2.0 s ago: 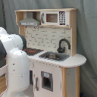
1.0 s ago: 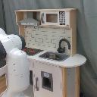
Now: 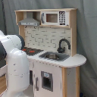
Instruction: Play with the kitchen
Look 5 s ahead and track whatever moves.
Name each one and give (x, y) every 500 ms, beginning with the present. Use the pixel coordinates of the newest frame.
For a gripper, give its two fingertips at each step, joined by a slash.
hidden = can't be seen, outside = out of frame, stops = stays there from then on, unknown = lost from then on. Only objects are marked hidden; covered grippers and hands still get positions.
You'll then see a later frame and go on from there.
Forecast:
robot gripper: outside outside (0, 64)/(3, 71) (4, 67)/(7, 72) (7, 66)/(11, 72) (12, 64)/(16, 70) (15, 64)/(19, 69) (17, 63)/(21, 68) (17, 62)/(21, 68) (20, 62)/(23, 67) (22, 62)/(25, 67)

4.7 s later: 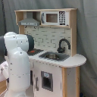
robot gripper: (20, 62)/(24, 67) (22, 61)/(26, 67) (24, 61)/(27, 66) (24, 61)/(27, 66) (24, 62)/(27, 66) (25, 62)/(26, 65) (24, 62)/(26, 65) (25, 62)/(26, 65) (25, 62)/(26, 65) (26, 62)/(25, 65) (26, 62)/(25, 65)

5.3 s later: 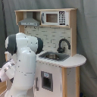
robot gripper: (27, 62)/(24, 65) (27, 62)/(24, 65) (28, 62)/(23, 65) (27, 62)/(22, 65) (25, 62)/(21, 65) (21, 61)/(16, 64) (15, 58)/(10, 62) (10, 56)/(5, 59) (5, 53)/(1, 57) outside outside

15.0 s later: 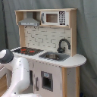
white oven door with window: (2, 81) (3, 82) (5, 83) (8, 84) (12, 85) (15, 84) (18, 83) (20, 82) (21, 81) stops
robot gripper: outside outside outside (8, 81)/(8, 87) (12, 81)/(12, 87) (17, 78)/(18, 84) (21, 75)/(22, 82) (24, 73)/(25, 79) (24, 69)/(24, 76) (22, 68)/(23, 74) (23, 69)/(24, 75)

